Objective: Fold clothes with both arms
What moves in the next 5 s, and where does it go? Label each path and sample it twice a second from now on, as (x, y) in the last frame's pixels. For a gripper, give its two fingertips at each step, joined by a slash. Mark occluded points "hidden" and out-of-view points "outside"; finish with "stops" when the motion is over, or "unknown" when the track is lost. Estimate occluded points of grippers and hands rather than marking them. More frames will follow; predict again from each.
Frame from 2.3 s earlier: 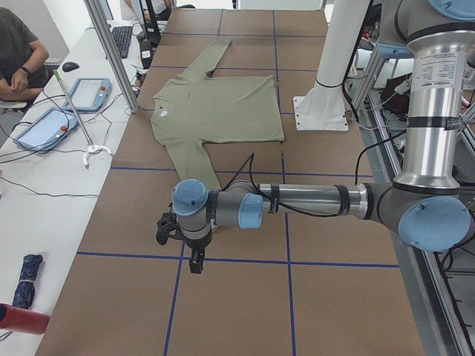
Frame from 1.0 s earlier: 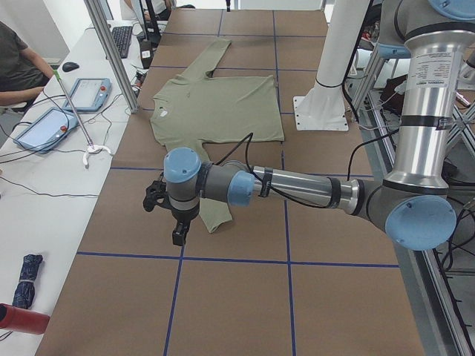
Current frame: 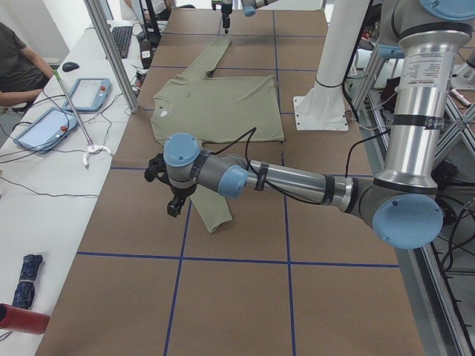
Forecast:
robot's right gripper: (227, 35)/(225, 30) (223, 39)/(222, 33) (223, 41)/(221, 36) (223, 42)/(222, 37) (224, 43)/(222, 37) (223, 43)/(223, 40) (223, 42)/(223, 41) (221, 41)/(221, 41) (212, 38)/(212, 37) (199, 53)/(199, 53) (189, 71)/(189, 70)

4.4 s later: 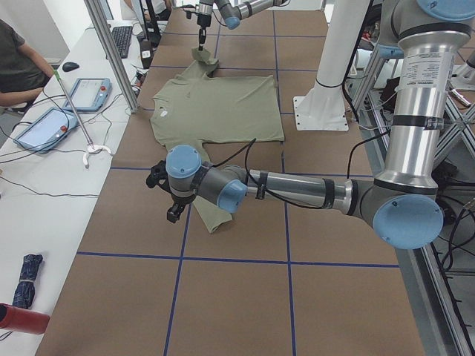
robot's left gripper: (177, 217)/(191, 196) (177, 218)/(192, 197) (177, 219)/(191, 197) (177, 219)/(191, 198) (174, 219)/(188, 198) (173, 220)/(186, 198) (178, 211)/(187, 189) (204, 211)/(206, 190) (213, 223)/(212, 203) (216, 234)/(214, 214) (219, 231)/(217, 212)
robot's right gripper: (201, 50)/(201, 50) (190, 67)/(190, 67) (193, 100)/(193, 100) (198, 113)/(198, 113) (194, 119)/(193, 116) (194, 119)/(194, 111) (196, 95)/(199, 87) (204, 63)/(208, 55) (215, 49)/(216, 41) stops

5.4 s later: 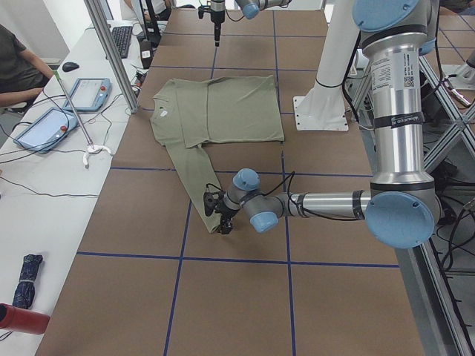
olive green long-sleeve shirt: (213, 119) (213, 119) (213, 119) (213, 119) (213, 119) (213, 117) (213, 116) (214, 113) (215, 111) stops
robot's left gripper: (219, 232)/(217, 213) (219, 232)/(217, 215) (217, 230)/(216, 218) (216, 224)/(216, 222) (215, 210)/(215, 210) (202, 173)/(202, 173) (189, 128)/(189, 128) (184, 82)/(184, 82) (199, 60)/(199, 60) (203, 68)/(203, 67) (213, 60)/(213, 59)
robot's right gripper: (217, 47)/(218, 39) (218, 47)/(218, 39) (217, 47)/(218, 39) (217, 47)/(218, 39) (217, 46)/(218, 39) (219, 40)/(221, 33) (226, 32)/(227, 24) (231, 26)/(231, 18) stops

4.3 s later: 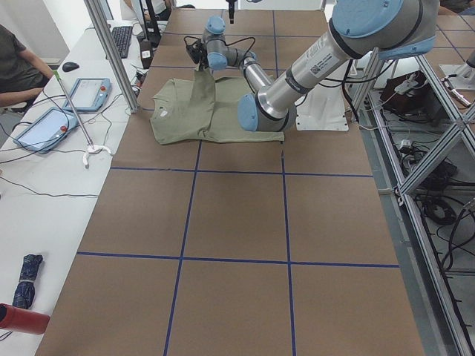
robot's left gripper: (202, 65)/(202, 65) (207, 64)/(207, 64) (218, 59)/(215, 53) (220, 67)/(214, 52) (220, 81)/(217, 65) (228, 101)/(230, 85) (231, 112)/(236, 98) (232, 114)/(237, 99) stops
robot's right gripper: (233, 25)/(233, 17) (232, 25)/(233, 17) (232, 25)/(232, 17) (231, 25)/(232, 18) (231, 31)/(232, 25) (240, 44)/(242, 38) (255, 65)/(257, 58) (265, 74)/(267, 67) (268, 78)/(271, 71) (267, 83)/(269, 75) (267, 83)/(269, 77)

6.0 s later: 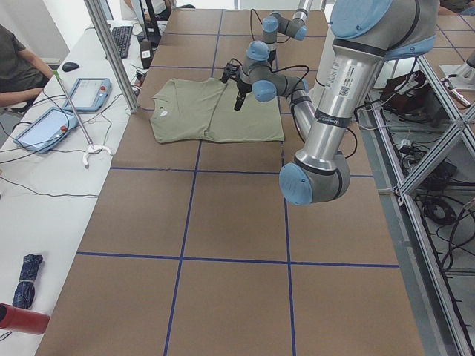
robot's left gripper: (236, 110)/(241, 95) (236, 109)/(242, 94) (237, 109)/(242, 94) (238, 115)/(242, 100) (257, 127)/(257, 112) (276, 135)/(274, 122) (278, 141)/(276, 129) (281, 142)/(278, 132) (281, 143)/(279, 135) (280, 143)/(278, 136) (280, 140)/(279, 137)
robot's right gripper: (267, 81)/(269, 76) (268, 82)/(270, 77) (269, 80)/(269, 80) (267, 78)/(267, 78) (265, 75)/(265, 75) (262, 74)/(263, 74) stops

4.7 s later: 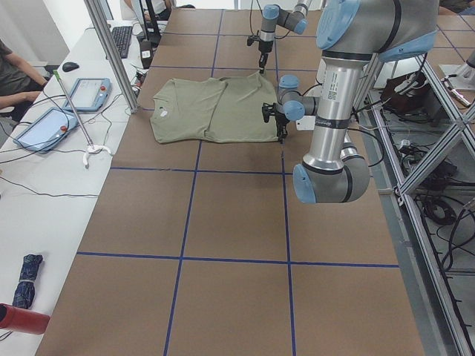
olive green long-sleeve shirt: (216, 110) (216, 109) (217, 108) (220, 106) (223, 106) (228, 106) (225, 107) (218, 107) (211, 107) (208, 107) (207, 106)
robot's left gripper: (280, 142)/(279, 137) (280, 137)/(279, 136) (279, 132)/(279, 131) (282, 124)/(282, 124) (292, 112)/(292, 111) (294, 113)/(294, 113) (271, 110)/(271, 109) (244, 111)/(244, 110) (218, 111)/(218, 111) (192, 117)/(192, 117) (178, 122)/(178, 121)
robot's right gripper: (261, 74)/(261, 74) (261, 74)/(261, 74) (262, 72)/(262, 72) (270, 65)/(270, 65) (283, 60)/(284, 60) (284, 57)/(284, 56) (261, 59)/(262, 58) (232, 55)/(232, 55) (212, 48)/(212, 48) (203, 51)/(203, 51) (199, 57)/(199, 57)

